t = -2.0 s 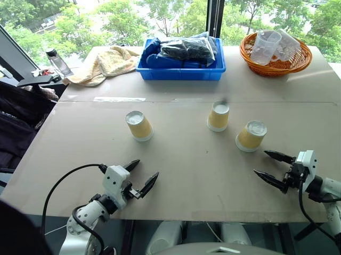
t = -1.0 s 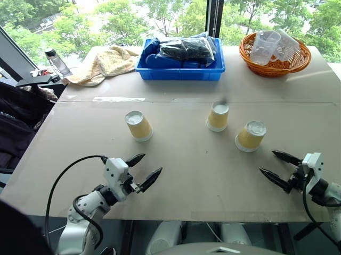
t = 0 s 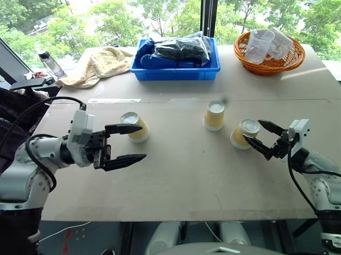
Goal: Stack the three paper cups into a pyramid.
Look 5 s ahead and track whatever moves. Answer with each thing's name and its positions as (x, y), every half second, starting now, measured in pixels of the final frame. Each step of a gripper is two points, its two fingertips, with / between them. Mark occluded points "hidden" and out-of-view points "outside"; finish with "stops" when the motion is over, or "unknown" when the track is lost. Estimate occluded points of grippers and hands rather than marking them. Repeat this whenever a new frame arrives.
yellow paper cup: (245, 134) (245, 134) (246, 137) (225, 156) (184, 157) (184, 161) stops
yellow paper cup: (214, 116) (214, 116) (214, 116) (214, 116) (214, 116) (210, 115) (208, 115) (206, 114) (206, 114) (207, 130) (212, 165)
yellow paper cup: (135, 127) (135, 127) (135, 127) (135, 127) (135, 127) (131, 128) (129, 129) (127, 130) (126, 130) (127, 130) (129, 129)
left gripper: (143, 127)/(147, 155) (143, 125)/(147, 153) (140, 125)/(144, 152) (139, 124)/(142, 151) (139, 128)/(139, 156) (133, 134)/(131, 162) (129, 114)/(128, 142) (127, 111)/(126, 138) (126, 109)/(125, 136) (126, 106)/(127, 133) (132, 111)/(132, 138)
right gripper: (258, 120)/(242, 134) (254, 120)/(242, 131) (253, 124)/(242, 135) (231, 142)/(222, 157) (186, 142)/(181, 159) (189, 129)/(183, 155) (215, 91)/(198, 106) (211, 97)/(196, 111) (210, 100)/(198, 111) (211, 115)/(200, 129) (214, 148)/(207, 169)

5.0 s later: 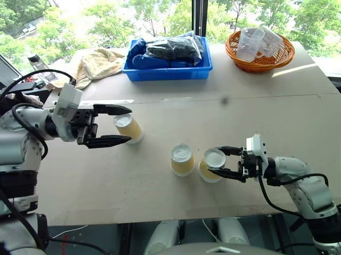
yellow paper cup: (129, 129) (131, 127) (131, 127) (134, 126) (137, 125) (140, 124) (141, 121) (145, 114) (202, 133) (206, 146) (207, 147)
left gripper: (132, 111)/(132, 138) (133, 112)/(132, 139) (127, 111)/(132, 136) (128, 112)/(138, 130) (128, 113)/(144, 124) (128, 113)/(150, 118) (131, 111)/(151, 116) (136, 106)/(155, 110) (199, 115)/(209, 140) (206, 129)/(212, 154) (214, 123)/(214, 152)
right gripper: (214, 148)/(207, 169) (208, 147)/(202, 167) (217, 140)/(211, 167) (229, 131)/(223, 158) (241, 122)/(235, 149) (250, 115)/(244, 142) (251, 116)/(244, 144) (251, 117)/(245, 146) (264, 127)/(256, 157) (261, 133)/(253, 164) (262, 131)/(254, 162)

